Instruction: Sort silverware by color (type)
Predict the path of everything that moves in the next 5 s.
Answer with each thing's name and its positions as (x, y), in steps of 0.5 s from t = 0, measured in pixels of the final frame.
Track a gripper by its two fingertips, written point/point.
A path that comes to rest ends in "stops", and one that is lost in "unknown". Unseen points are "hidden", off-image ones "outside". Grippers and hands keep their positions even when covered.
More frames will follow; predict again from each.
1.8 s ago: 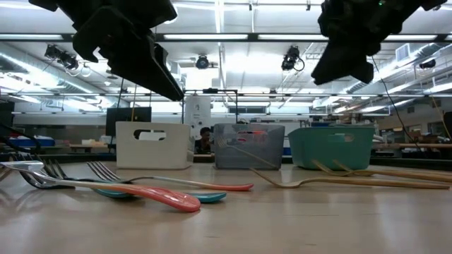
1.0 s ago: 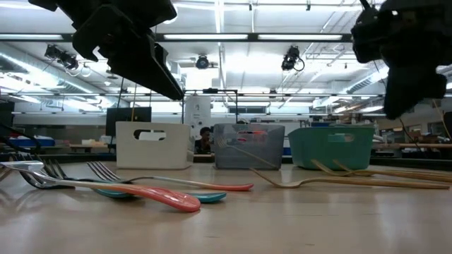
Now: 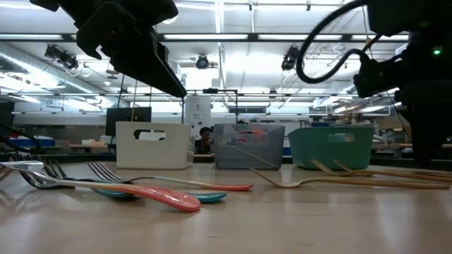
gold fork: (395, 173) (394, 173) (393, 173) (388, 146) (347, 114) (289, 97) (252, 88) (240, 82) (237, 107) (247, 138) (249, 145)
robot's left gripper: (185, 95)/(182, 94) (185, 95)/(181, 94) (184, 95)/(181, 95) (184, 95)/(181, 95) (185, 95)/(181, 94) (186, 93)/(183, 92) (187, 93)/(184, 92) (186, 92)/(183, 91) (192, 78)/(190, 75) (190, 79)/(187, 75) (181, 88)/(178, 86)
robot's right gripper: (421, 165)/(421, 163) (404, 175)/(404, 174) (403, 178)/(403, 178) (389, 159)/(390, 159) (323, 102)/(323, 102) (275, 92)/(276, 93) (238, 84)/(239, 84) (235, 74)/(235, 75) (234, 105)/(235, 106) (240, 131)/(242, 132) (239, 110)/(244, 113)

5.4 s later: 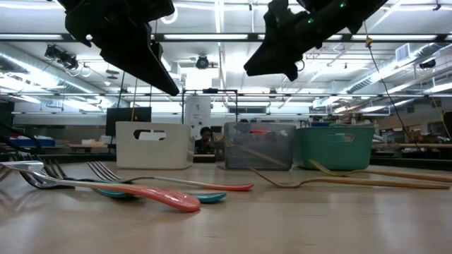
pink-handled fork: (171, 180) (171, 180) (171, 180) (171, 180) (171, 180) (171, 180) (171, 180) (171, 180) (163, 174) (143, 137) (154, 95)
robot's left gripper: (177, 93)/(174, 91) (165, 95)/(159, 88) (118, 86)/(104, 67) (156, 89)/(145, 72) (166, 143)/(151, 143) (162, 177)/(148, 184) (158, 182)/(148, 186) (155, 184)/(149, 186) (141, 184)/(140, 184) (128, 135)/(127, 135) (150, 79)/(149, 80)
robot's right gripper: (245, 68)/(247, 74) (254, 87)/(255, 93) (267, 84)/(270, 88) (281, 96)/(282, 96) (283, 98)/(284, 98) stops

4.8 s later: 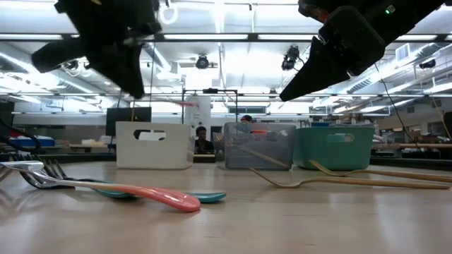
pink-handled fork: (152, 99) (157, 88) (156, 103) (162, 113) (157, 134) (157, 138) hidden hidden hidden hidden hidden
robot's left gripper: (142, 96)/(142, 97) (152, 86)/(151, 86) (153, 101)/(152, 102) (162, 110)/(161, 110) (153, 132)/(152, 133) (158, 131)/(154, 132) (175, 109)/(167, 114) (193, 82)/(185, 87) (182, 74)/(177, 73) (175, 65)/(171, 62) (173, 57)/(168, 52)
robot's right gripper: (283, 99)/(284, 98) (283, 99)/(284, 98) (283, 99)/(284, 98) (283, 99)/(284, 99) (283, 99)/(284, 99) (283, 99)/(284, 99) (283, 99)/(284, 99) (299, 109)/(296, 111) (336, 131)/(322, 135) (336, 173)/(318, 170) (326, 186)/(319, 183)

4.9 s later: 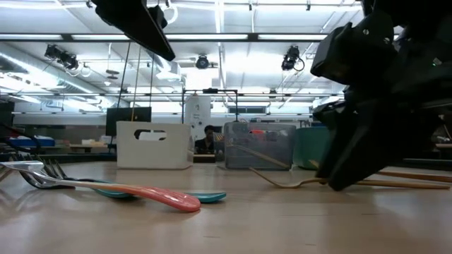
gold fork: (350, 181) (328, 168) (270, 92) (252, 92) (252, 96) (256, 101) (250, 112) (251, 127) (253, 144) (254, 150) (254, 150)
robot's left gripper: (172, 58)/(167, 54) (189, 41)/(187, 32) (189, 57)/(187, 50) (189, 59)/(187, 52) (189, 58)/(187, 52) (191, 57)/(189, 50) stops
robot's right gripper: (329, 186)/(317, 181) (303, 170)/(303, 170) (255, 90)/(255, 91) (239, 89)/(239, 89) (239, 84)/(240, 85) (245, 95)/(246, 95) (237, 96)/(238, 96) (244, 120)/(244, 121) (247, 129)/(249, 130) (237, 120)/(242, 123) (228, 96)/(230, 101)

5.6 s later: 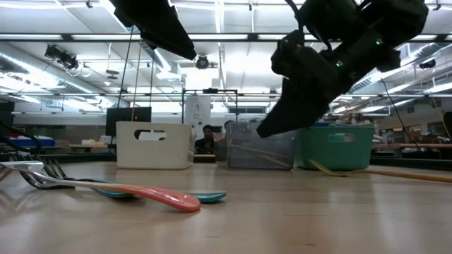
pink-handled fork: (99, 186) (99, 186) (99, 186) (99, 186) (99, 186) (99, 186) (99, 186) (97, 188) (82, 189) (55, 182) (14, 176)
teal-handled fork: (120, 186) (120, 186) (120, 186) (120, 186) (120, 186) (120, 186) (120, 186) (120, 186) (120, 186) (120, 186) (111, 180)
robot's left gripper: (194, 56)/(192, 50) (194, 56)/(192, 50) (193, 57)/(192, 50) (157, 87)/(145, 78) (103, 86)/(76, 75) (108, 103)/(78, 92) (89, 164)/(56, 169) (80, 195)/(52, 206) (55, 205)/(51, 206) (29, 179)/(23, 181) (26, 164)/(21, 165)
robot's right gripper: (257, 131)/(258, 134) (282, 152)/(284, 154) (313, 136)/(313, 138) (323, 121)/(323, 122) (321, 118)/(321, 119) (318, 117)/(319, 117) stops

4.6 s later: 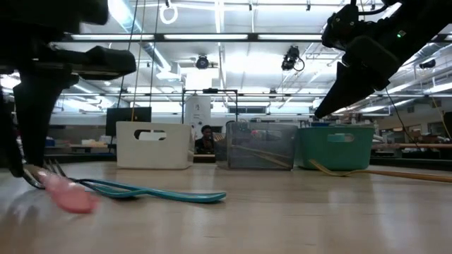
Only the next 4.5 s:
pink-handled fork: (48, 181) (21, 171) (39, 160) (60, 139) (82, 116) (104, 93) (117, 92) (129, 100) (140, 114) (149, 116)
teal-handled fork: (120, 186) (109, 183) stops
robot's left gripper: (25, 175)/(18, 176) (27, 162)/(21, 164) (37, 147)/(35, 148) (49, 128)/(47, 129) (85, 84)/(84, 84) (112, 90)/(111, 90) (122, 92)/(121, 92) (129, 108)/(128, 109) (144, 118)/(143, 119) (151, 121)/(151, 121)

